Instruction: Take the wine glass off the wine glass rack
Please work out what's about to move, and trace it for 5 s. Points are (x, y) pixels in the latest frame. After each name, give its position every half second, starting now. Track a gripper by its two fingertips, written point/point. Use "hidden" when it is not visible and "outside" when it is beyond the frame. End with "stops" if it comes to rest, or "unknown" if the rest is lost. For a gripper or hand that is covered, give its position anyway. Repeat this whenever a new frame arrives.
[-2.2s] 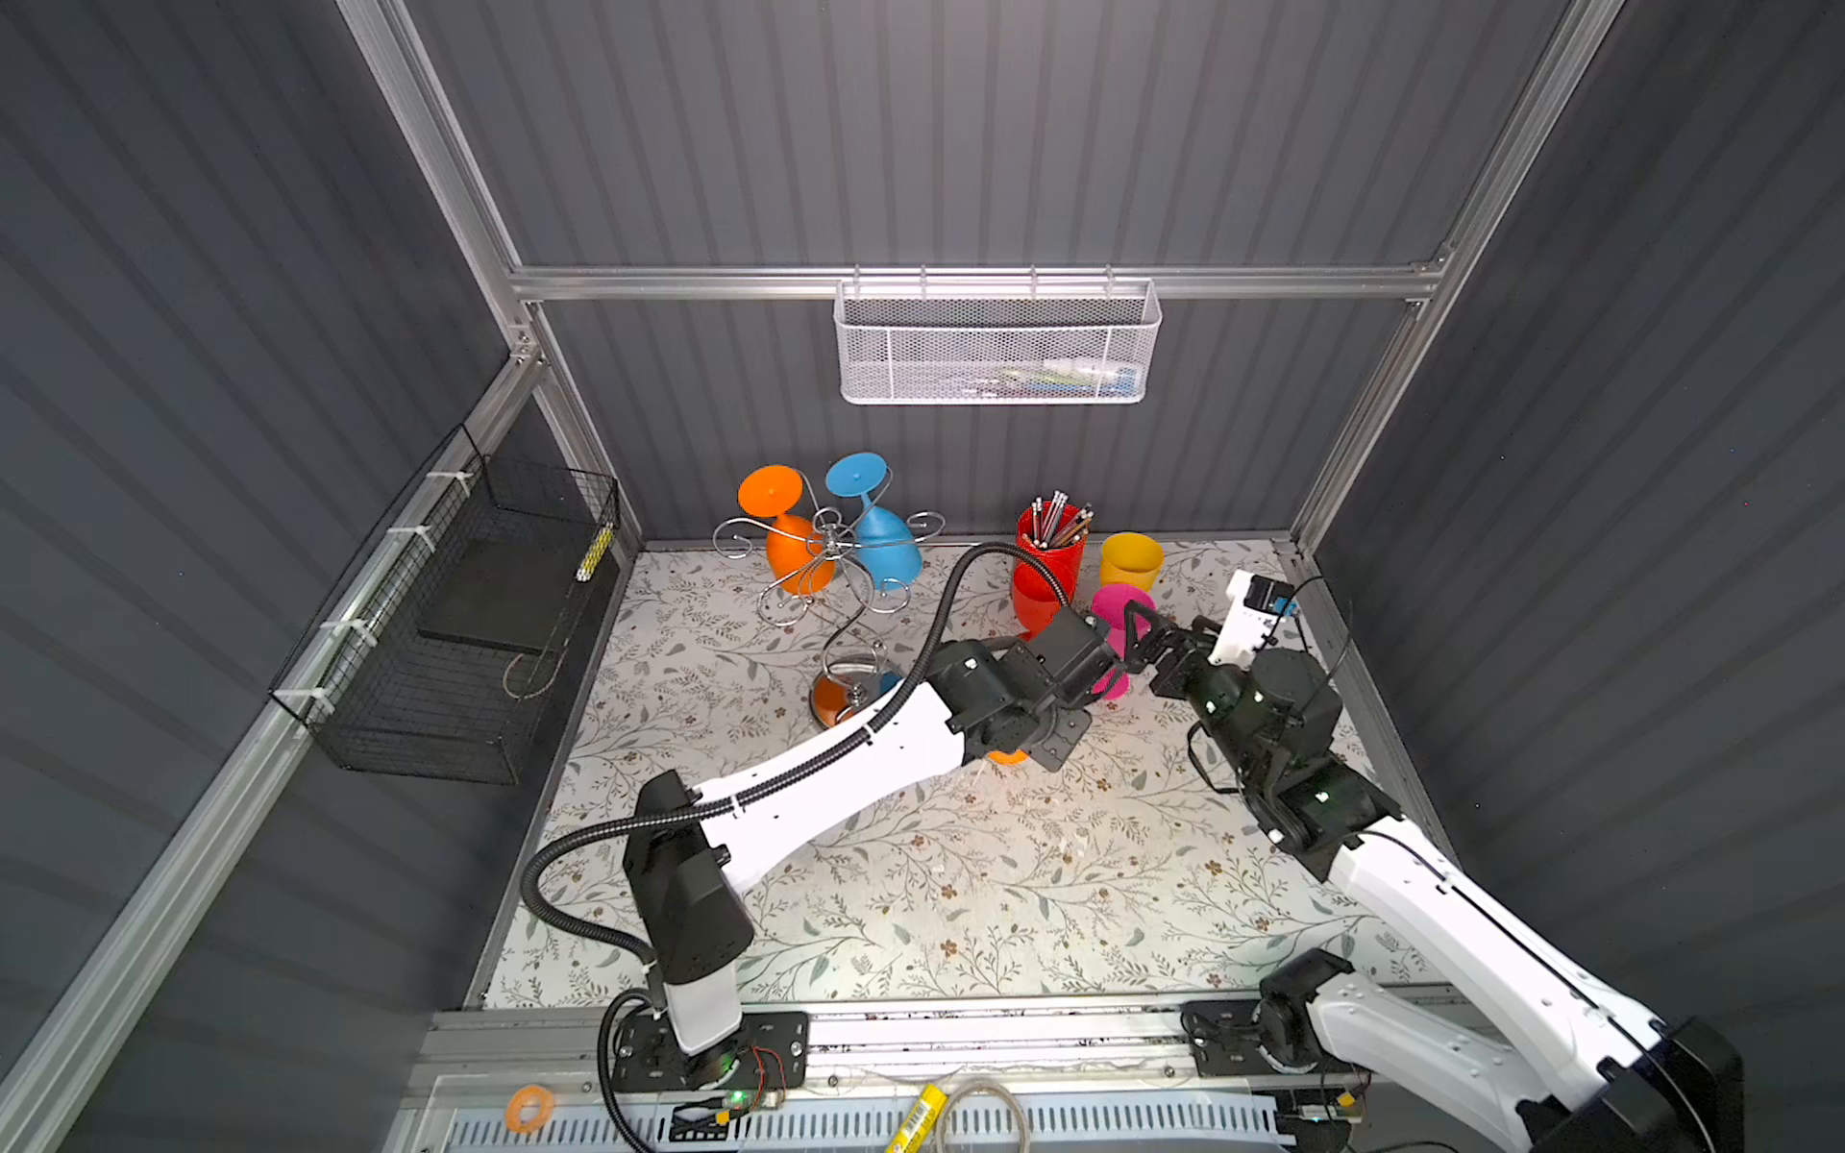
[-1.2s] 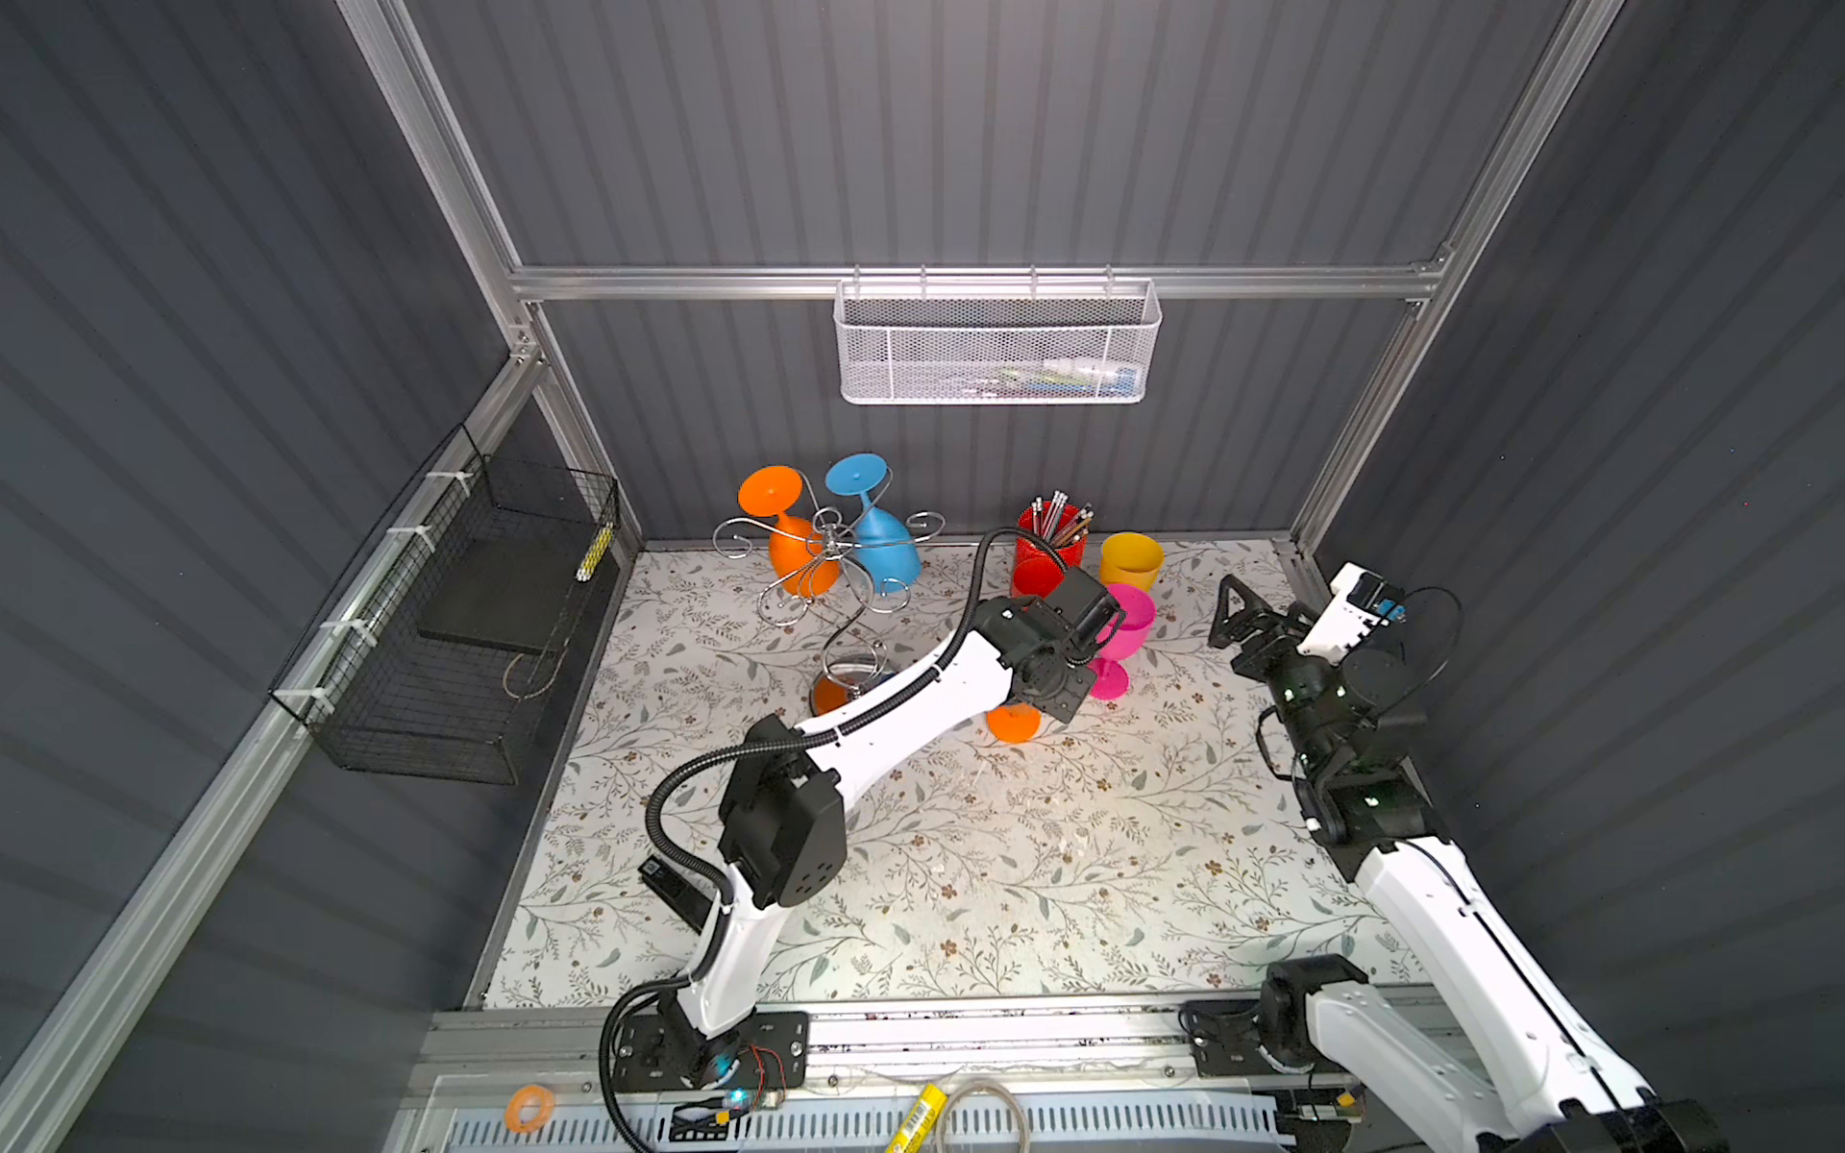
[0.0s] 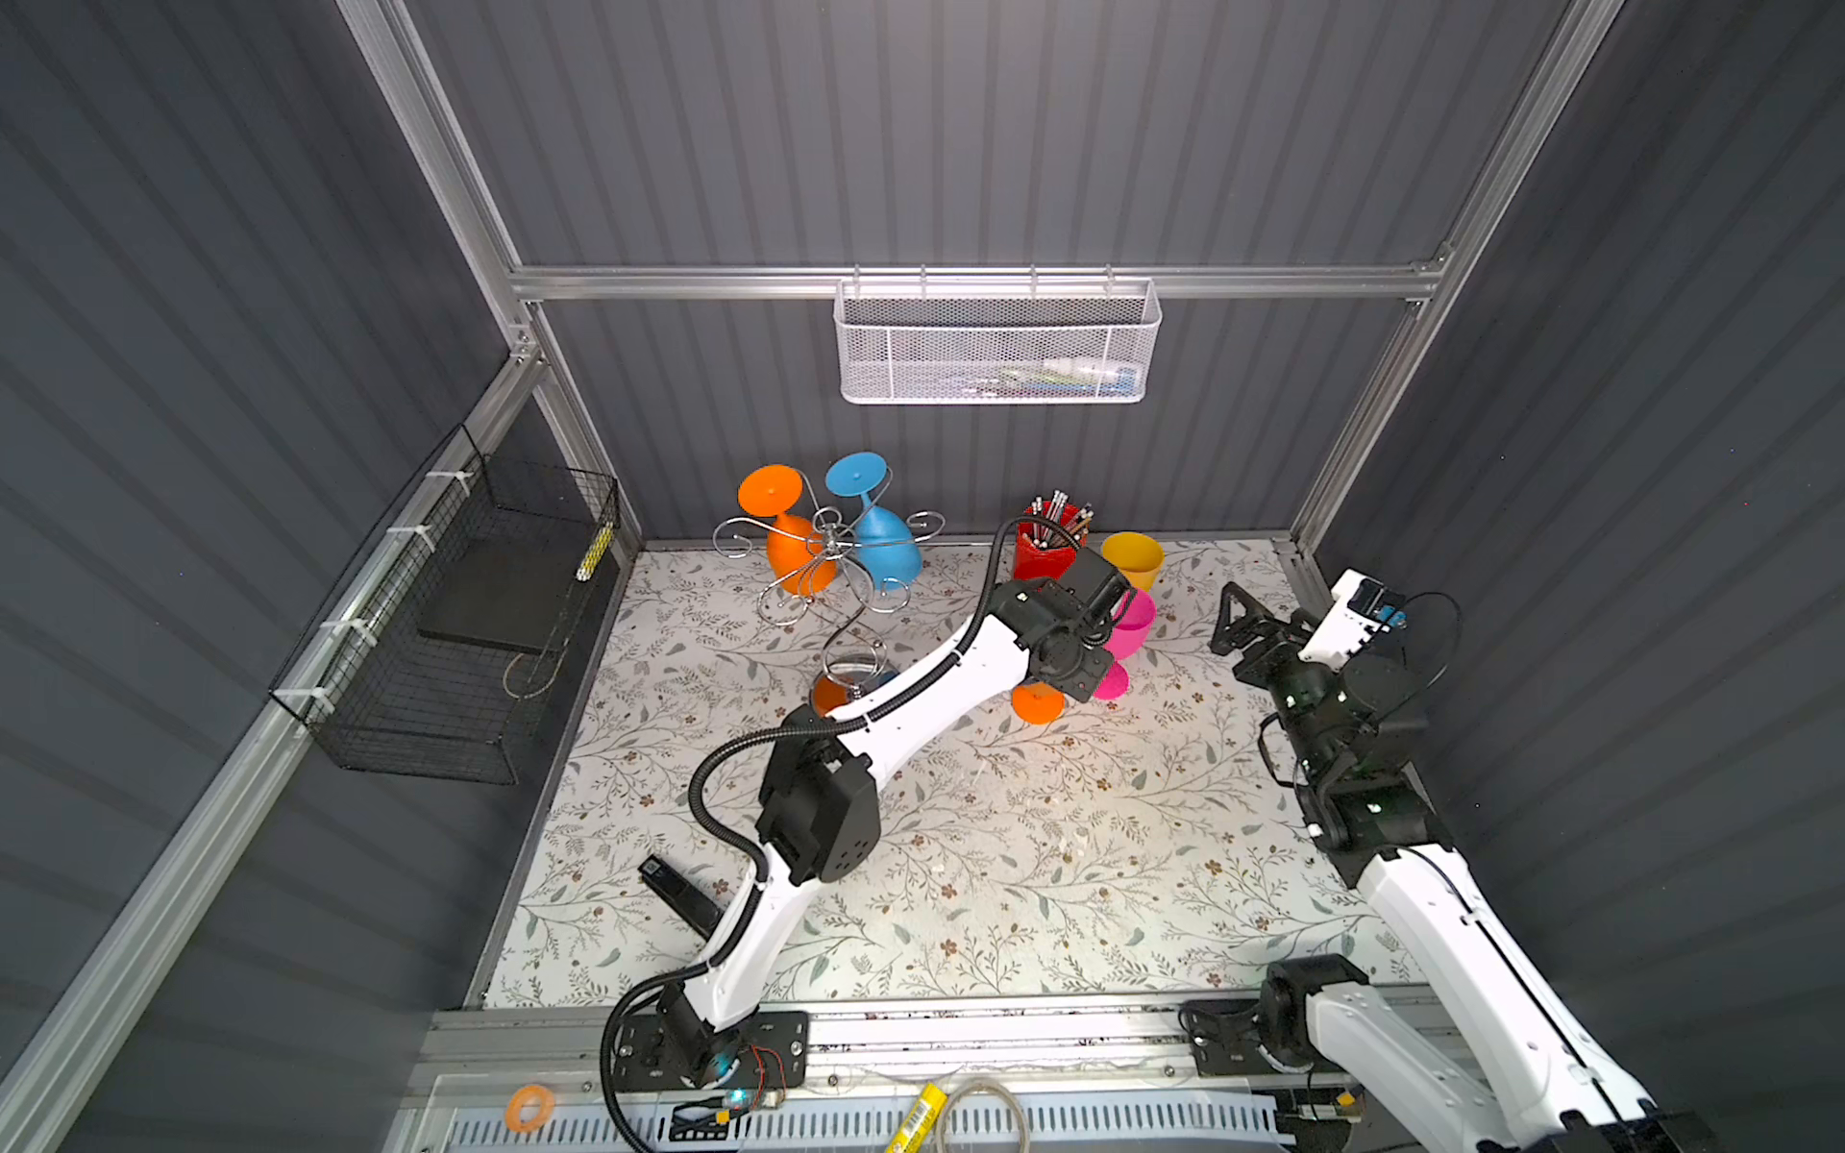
robot's left gripper: (1074, 670)/(1076, 671) (1075, 677)/(1076, 678) (1066, 679)/(1077, 686) (1052, 654)/(1102, 688) (1064, 613)/(1131, 657) (1010, 573)/(1088, 620) (924, 542)/(1009, 582) (764, 516)/(848, 540) (695, 506)/(771, 516) (681, 501)/(743, 483) (730, 487)/(773, 465)
robot's right gripper: (1228, 586)/(1293, 611) (1228, 586)/(1293, 611) (1227, 586)/(1292, 611) (1226, 587)/(1290, 611) (1221, 590)/(1286, 612) (1213, 593)/(1275, 610) (1185, 598)/(1243, 603) (1111, 620)/(1169, 601) (1067, 637)/(1124, 604) (1058, 642)/(1114, 608) (1053, 643)/(1108, 608)

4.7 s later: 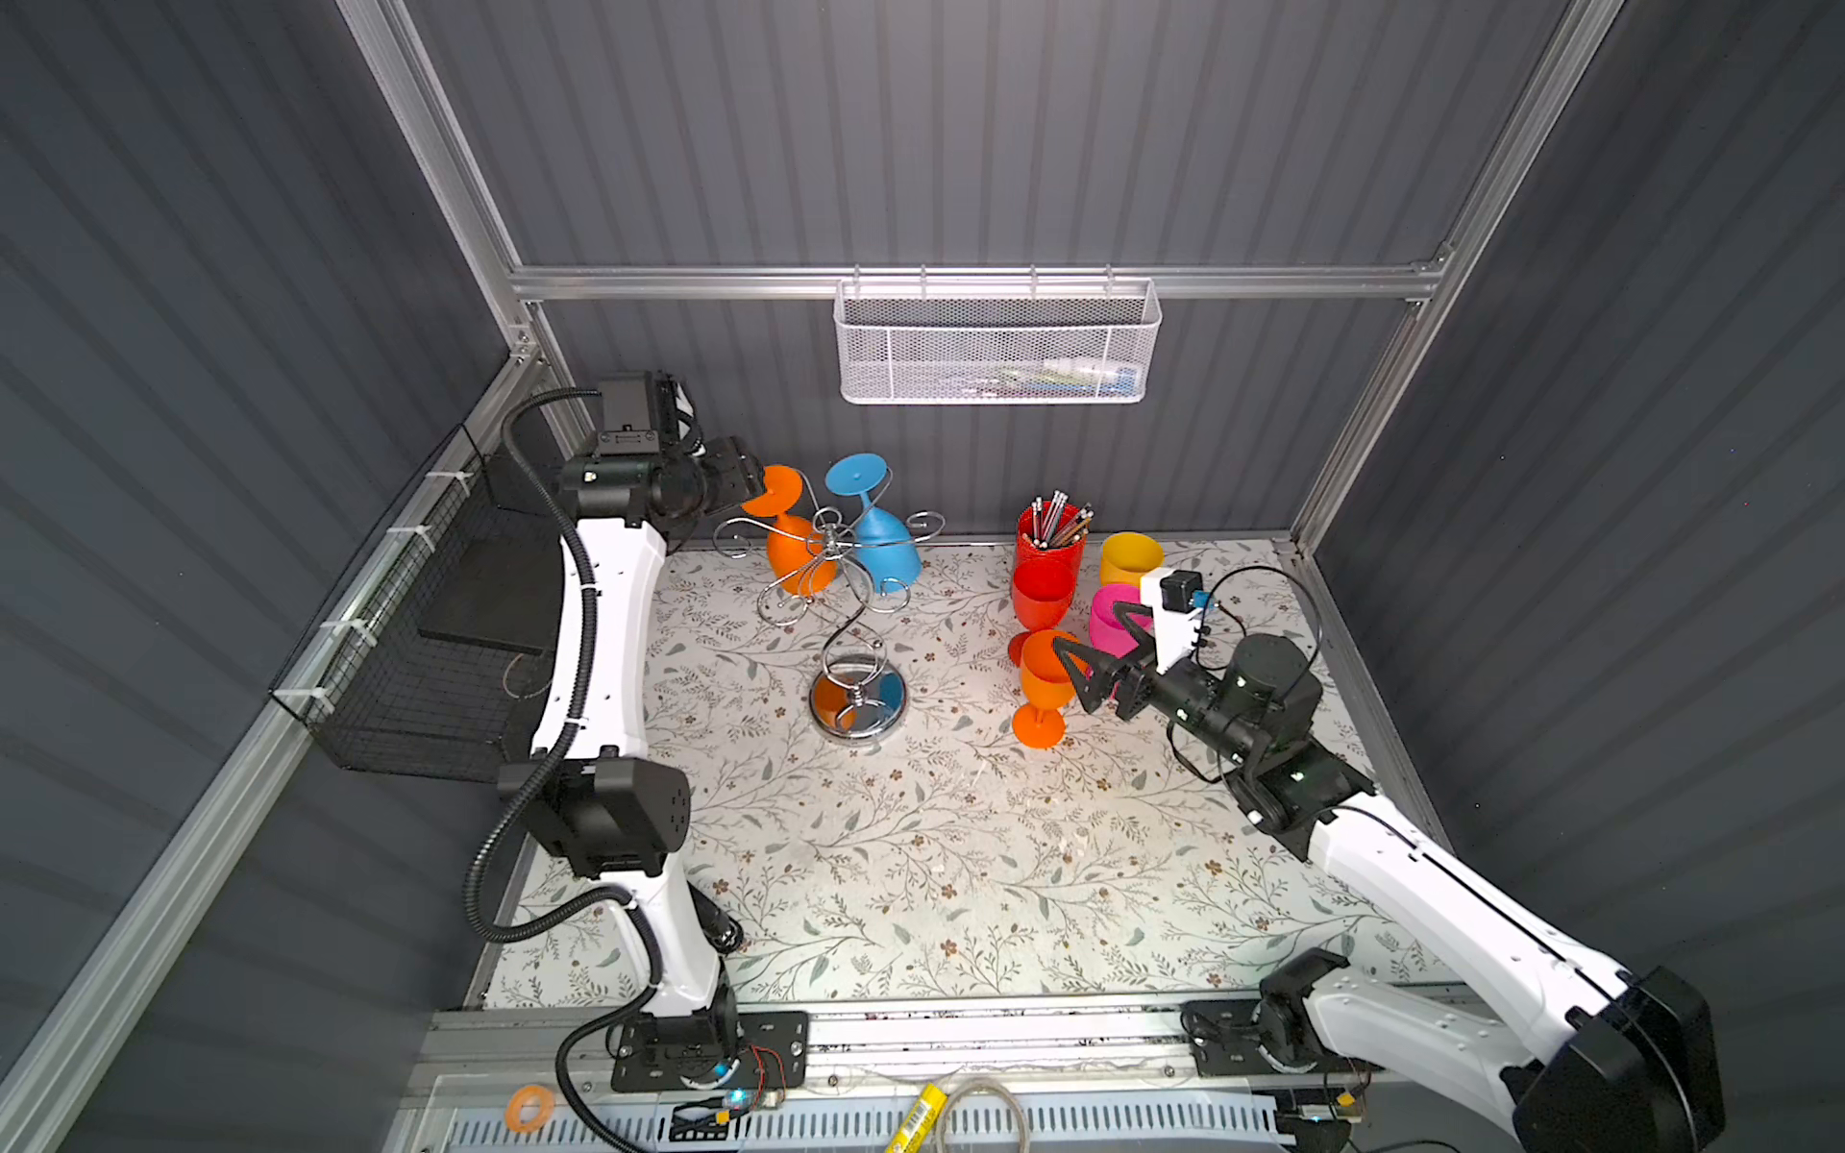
orange wine glass: (790, 530) (775, 537) (781, 537) (776, 532) (761, 527) (755, 522) (757, 520) (757, 517) (755, 508) (763, 500) (776, 494)
robot's left gripper: (711, 490)/(762, 469) (744, 494)/(780, 472) (754, 488)/(782, 469) (760, 473)/(779, 458) (768, 468)/(778, 459) (777, 465)/(779, 463) (777, 463)/(778, 462) (768, 463)/(770, 461) (760, 454)/(761, 452) (763, 443)/(764, 442) (779, 439)/(780, 438)

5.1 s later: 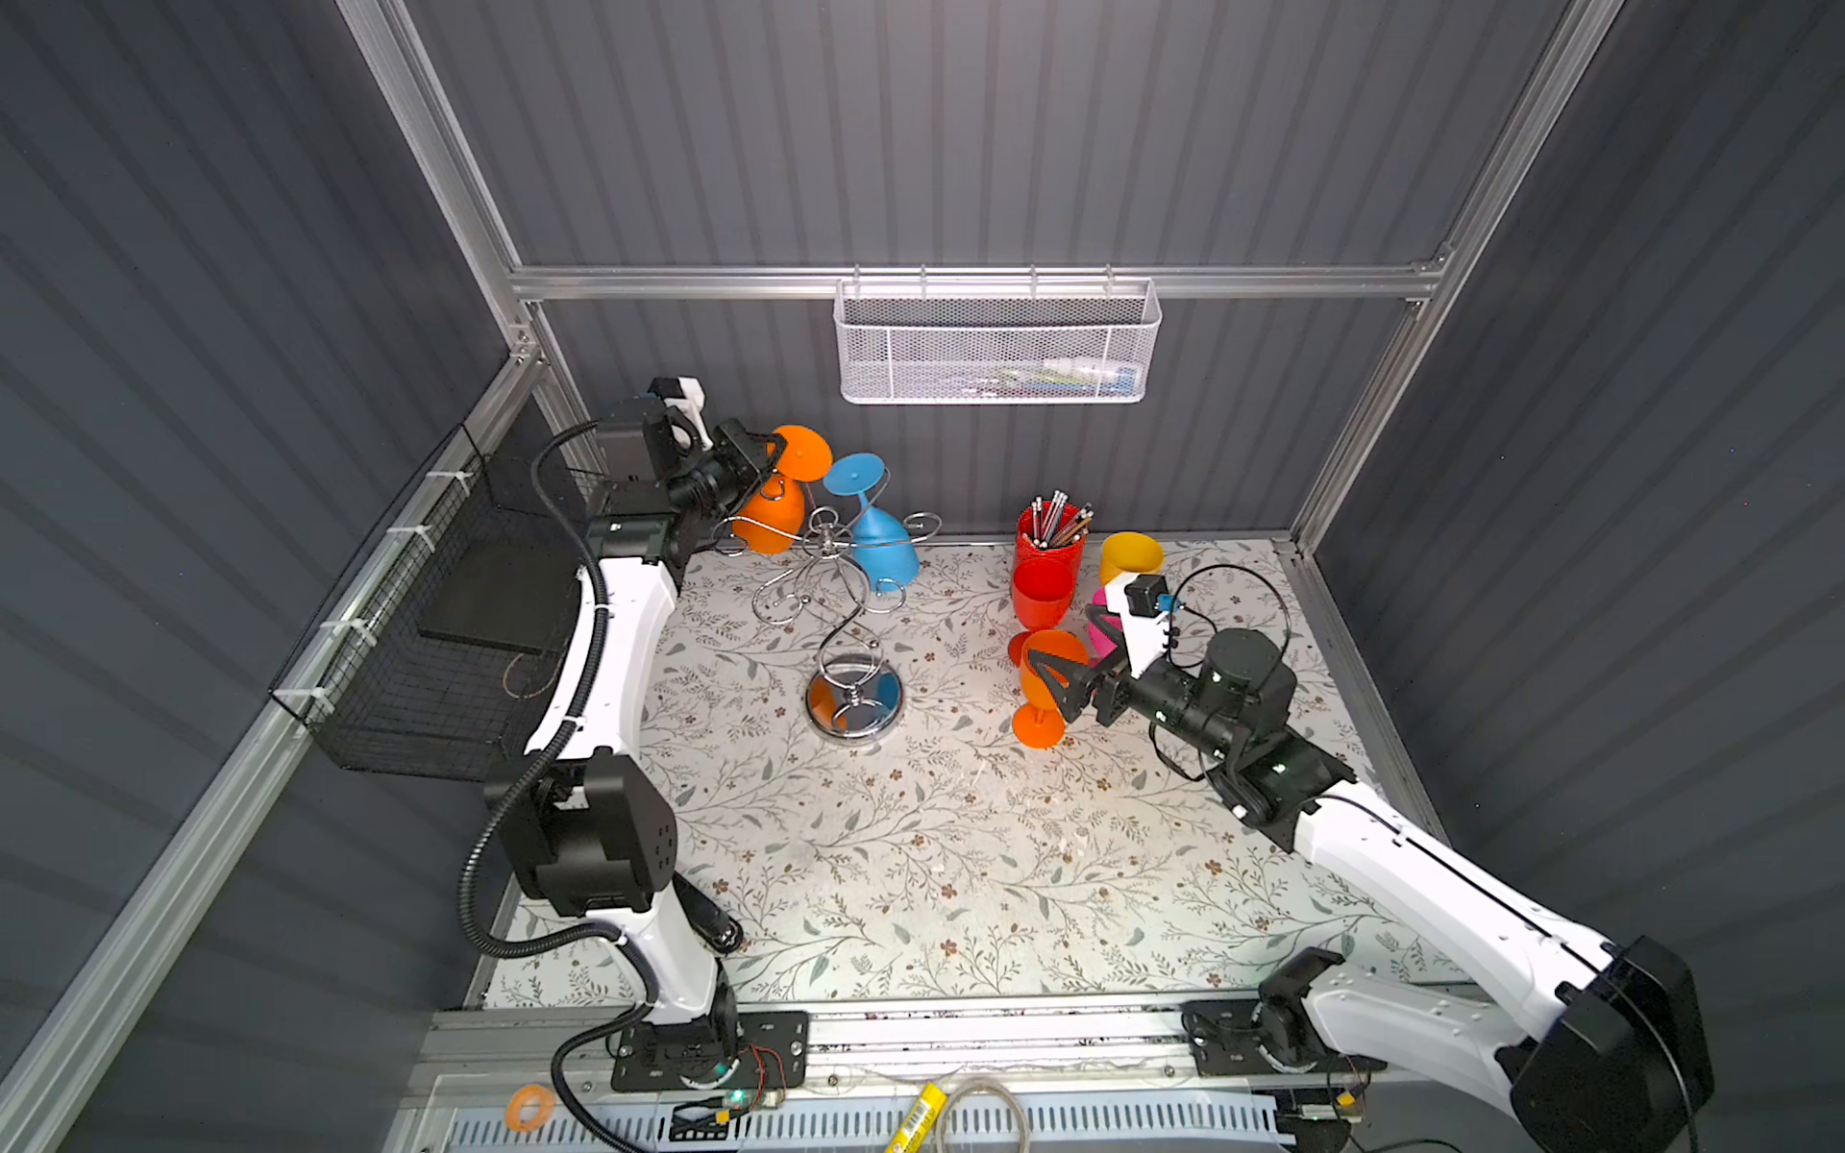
orange wine glass: (778, 493) (783, 505) (778, 519) (750, 522) (724, 516) (732, 461) (758, 386) (928, 421) (998, 559) (1042, 645) (1061, 653)
robot's left gripper: (781, 440)/(782, 439) (784, 455)/(785, 453) (781, 469)/(782, 468) (758, 475)/(760, 474) (730, 463)/(732, 462) (731, 418)/(732, 417) (761, 355)/(762, 355) (933, 391)/(934, 392) (1019, 566)/(1020, 567) (1068, 693)/(1070, 696) (1110, 729)/(1111, 732)
robot's right gripper: (1030, 654)/(1084, 610) (1026, 657)/(1079, 613) (1025, 659)/(1078, 613) (1024, 658)/(1078, 613) (1024, 658)/(1079, 612) (1019, 659)/(1073, 614) (1019, 658)/(1073, 614) (1067, 613)/(1131, 585) (1177, 597)/(1231, 616) (1159, 627)/(1194, 659) (1150, 655)/(1170, 688)

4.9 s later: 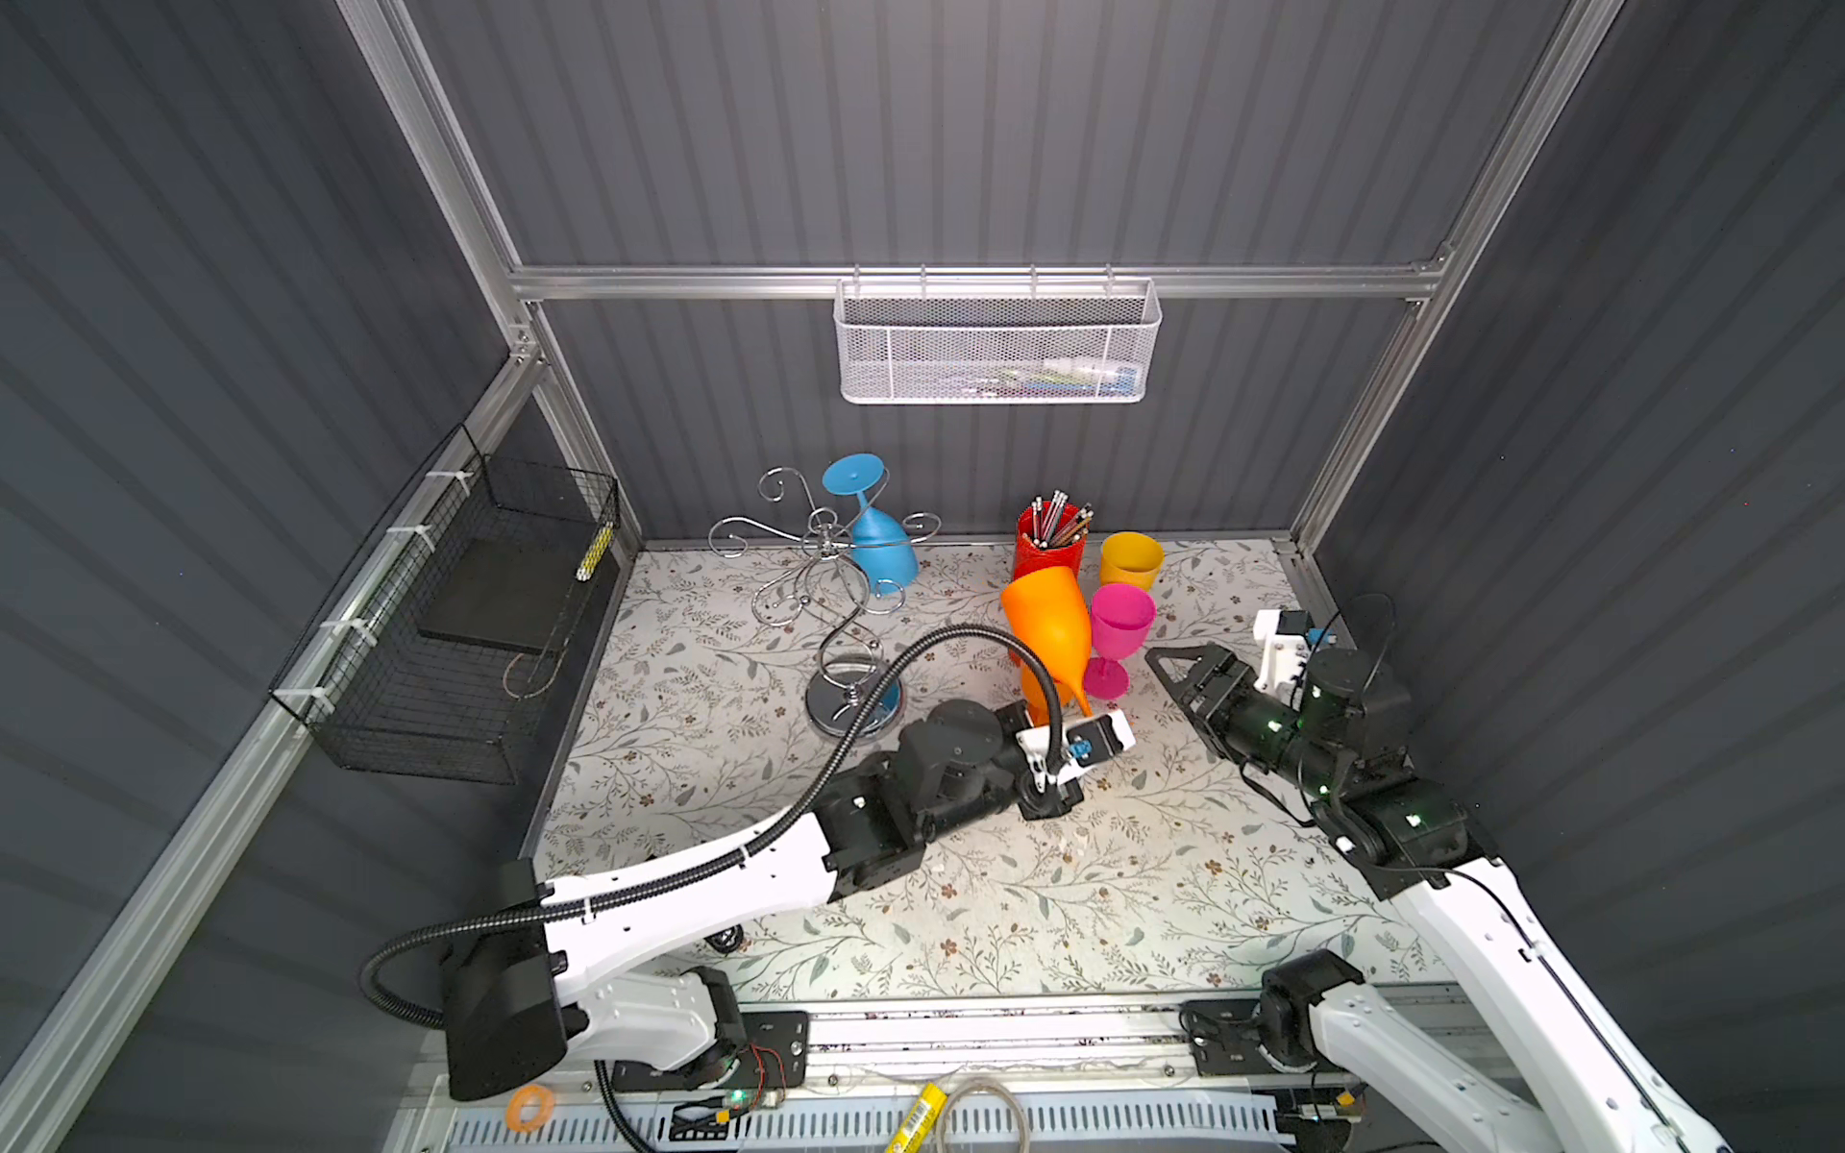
orange wine glass: (1058, 654) (1072, 645) (1096, 643) (1096, 643) (1090, 655) (1087, 662) (1087, 661) (1087, 667) (1089, 671) (1090, 672) (1074, 663)
robot's left gripper: (1103, 722)/(1103, 725) (1109, 717)/(1110, 720) (1141, 728)/(1142, 730) (1147, 724)/(1148, 726) (1148, 723)/(1149, 725) (1132, 697)/(1151, 740) (1097, 688)/(1130, 748) (1088, 689)/(1125, 750) (1035, 624)/(1077, 672) (1068, 666)/(1098, 703) (1092, 692)/(1093, 695)
robot's right gripper: (1149, 653)/(1172, 686) (1144, 680)/(1157, 711) (1142, 687)/(1151, 711) (1146, 694)/(1147, 701) (1149, 695)/(1149, 698) (1147, 697)/(1147, 700) (1151, 692)/(1152, 694) stops

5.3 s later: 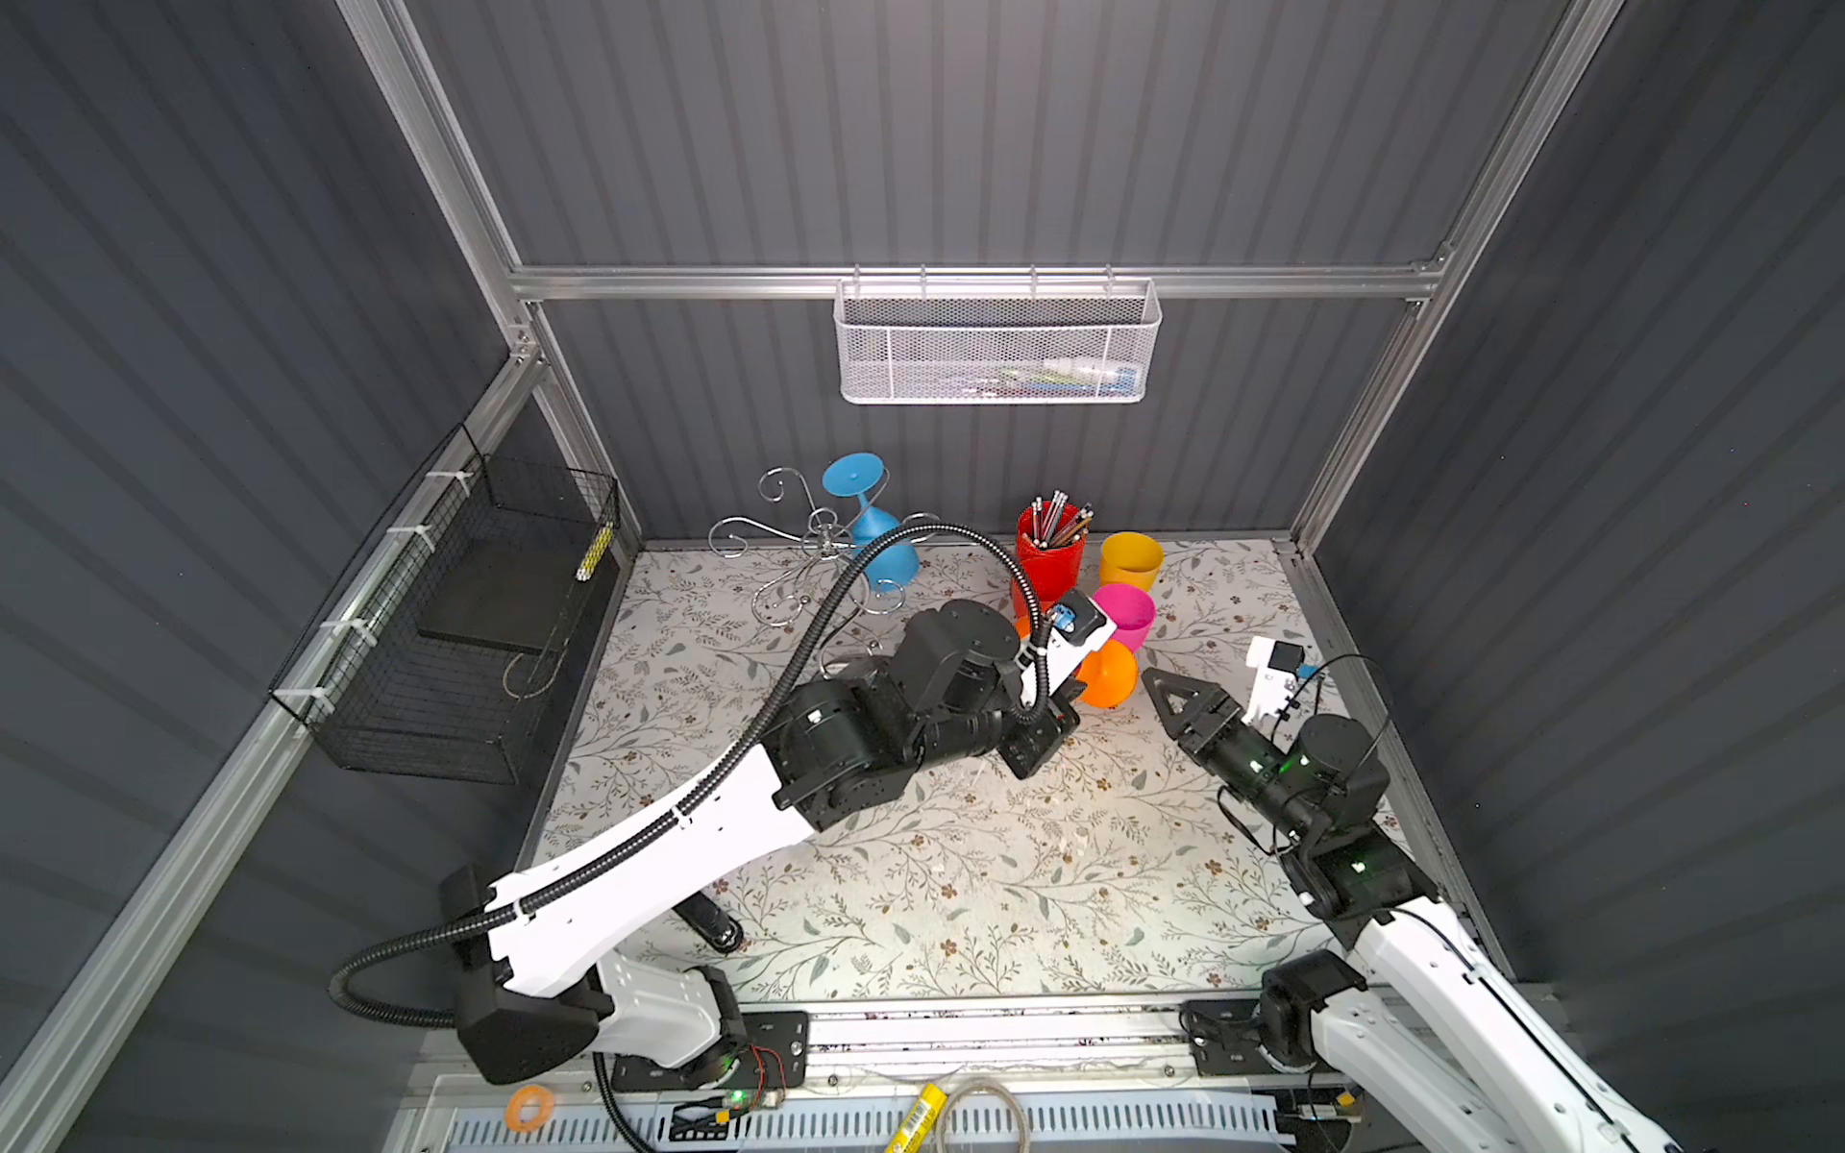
orange wine glass: (1064, 657) (999, 671) (976, 712) (969, 736) (971, 733) (977, 721) stops
robot's left gripper: (1080, 688)/(1082, 689) (1007, 691)/(1009, 693) (1005, 736)/(1006, 737) (1005, 744)/(1007, 745) (1006, 743)/(1007, 744) (1010, 734)/(1012, 736) (994, 715)/(1029, 745) (965, 675)/(1029, 725) (964, 667)/(1029, 716) (974, 651)/(1043, 700) (1051, 583)/(1123, 639)
robot's right gripper: (1146, 672)/(1158, 686) (1146, 661)/(1170, 681) (1144, 664)/(1171, 684) (1145, 664)/(1173, 683) (1144, 666)/(1173, 684) (1134, 670)/(1168, 688) (1120, 682)/(1158, 693) (1116, 689)/(1159, 695) (1114, 693)/(1160, 696) stops

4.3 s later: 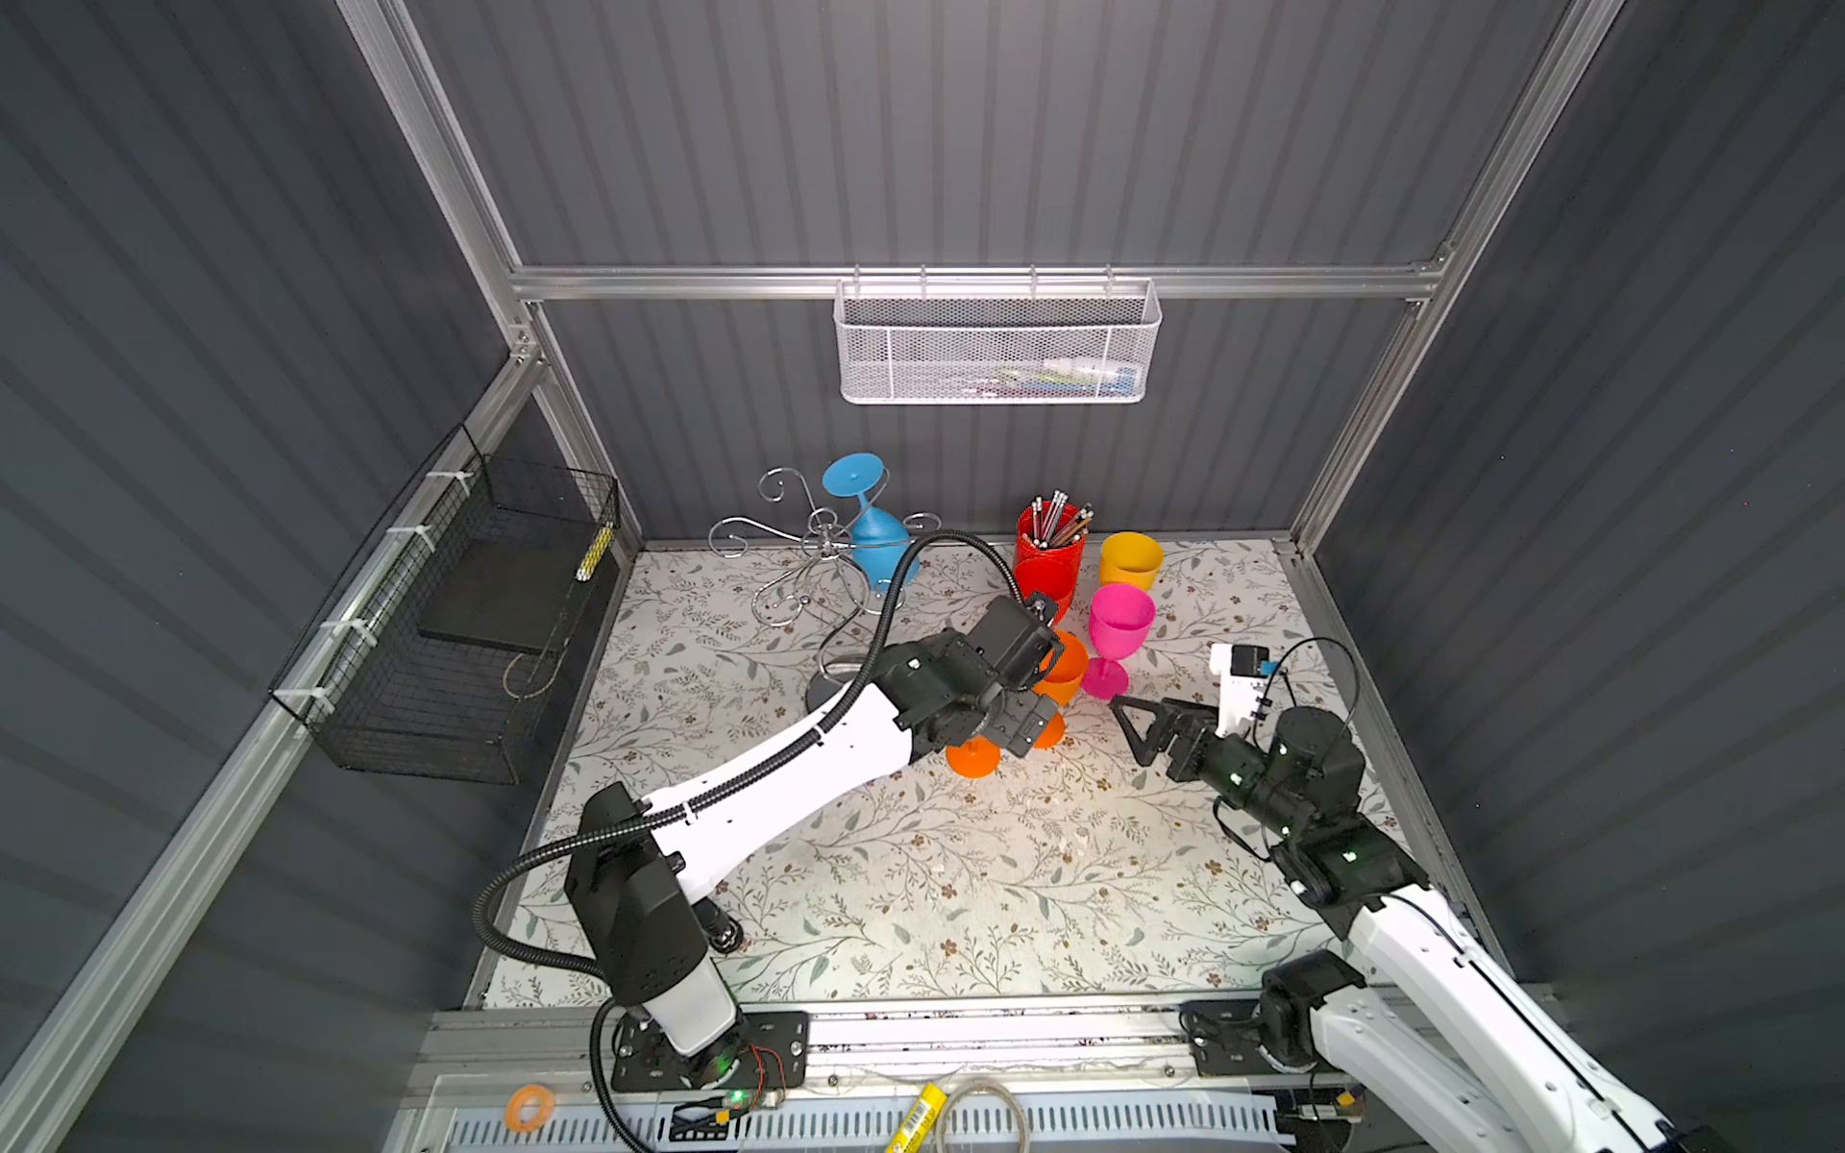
robot's left gripper: (964, 661)/(1031, 709) (1044, 615)/(1115, 672) (956, 516)/(1030, 552) (840, 465)/(915, 489) (839, 437)/(898, 469) (838, 455)/(885, 486) (835, 465)/(874, 492) (839, 473)/(873, 499) (843, 476)/(862, 492) (843, 471)/(856, 481) (846, 475)/(848, 476)
robot's right gripper: (1114, 700)/(1160, 703) (1119, 703)/(1166, 703) (1120, 704)/(1167, 701) (1073, 729)/(1120, 713) (1040, 709)/(1087, 688) (1025, 702)/(1071, 675) (1021, 706)/(1067, 677) stops

